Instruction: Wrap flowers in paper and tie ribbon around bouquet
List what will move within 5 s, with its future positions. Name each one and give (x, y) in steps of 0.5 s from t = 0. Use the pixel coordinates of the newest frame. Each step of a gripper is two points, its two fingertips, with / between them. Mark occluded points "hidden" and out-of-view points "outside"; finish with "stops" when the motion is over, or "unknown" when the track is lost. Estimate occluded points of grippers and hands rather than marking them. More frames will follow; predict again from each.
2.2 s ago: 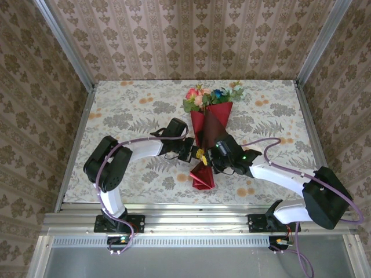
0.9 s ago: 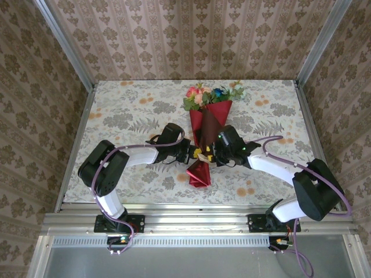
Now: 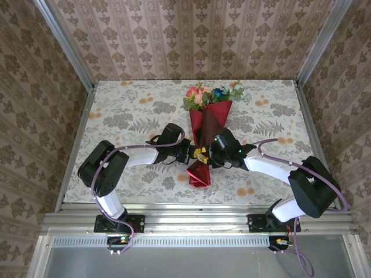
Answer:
cream ribbon: (201, 158) (201, 158) (200, 156) (199, 154) (199, 153) (200, 153) (200, 152) (206, 154) (213, 156) (218, 158) (220, 158)
robot's left gripper: (200, 152)/(200, 152) (201, 152)/(201, 152) (200, 152)/(200, 152) (194, 155)/(196, 145) (188, 159)/(192, 143) (189, 161)/(190, 150) (191, 152)/(191, 152) (189, 154)/(189, 153) (187, 156)/(187, 156) stops
robot's right gripper: (204, 152)/(204, 158) (203, 153)/(204, 160) (204, 154)/(204, 155) (207, 151)/(207, 151) (207, 151)/(207, 151) (208, 149)/(208, 149) (212, 145)/(212, 145) (224, 145)/(224, 145) (238, 149)/(238, 149) (246, 148)/(246, 148) (250, 147)/(250, 148)

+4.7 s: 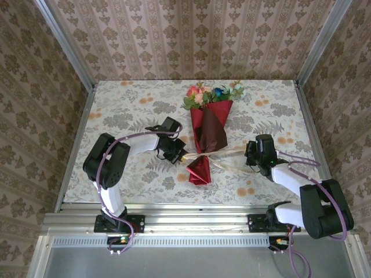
cream ribbon: (219, 158) (220, 158) (219, 154) (215, 155) (211, 156) (209, 155) (211, 155) (213, 153) stops
robot's right gripper: (247, 147)/(247, 147) (252, 149)/(252, 149) (254, 147)/(254, 147) (243, 139)/(245, 149) (227, 151)/(229, 161) (224, 145)/(226, 153) (229, 148)/(229, 149) (235, 145)/(235, 146) (229, 149)/(230, 155) (232, 136)/(233, 143) (231, 141)/(233, 149)

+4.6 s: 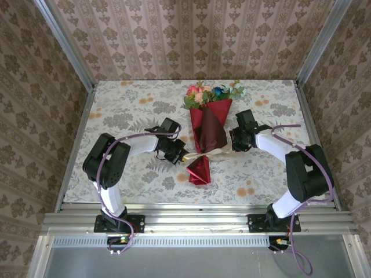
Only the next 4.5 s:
robot's left gripper: (187, 157)/(188, 157) (188, 157)/(188, 157) (188, 157)/(189, 157) (189, 156)/(189, 156) (189, 156)/(189, 156) (183, 156)/(191, 144) (133, 128)/(148, 114) (101, 153)/(122, 148) (108, 137)/(128, 135) (108, 131)/(128, 129)
robot's right gripper: (232, 137)/(233, 144) (230, 138)/(232, 147) (230, 139)/(231, 147) (240, 143)/(240, 143) (247, 143)/(247, 144) (249, 132)/(253, 142) (277, 114)/(293, 132) (258, 144)/(279, 147) (251, 133)/(271, 134) (249, 127)/(269, 128)

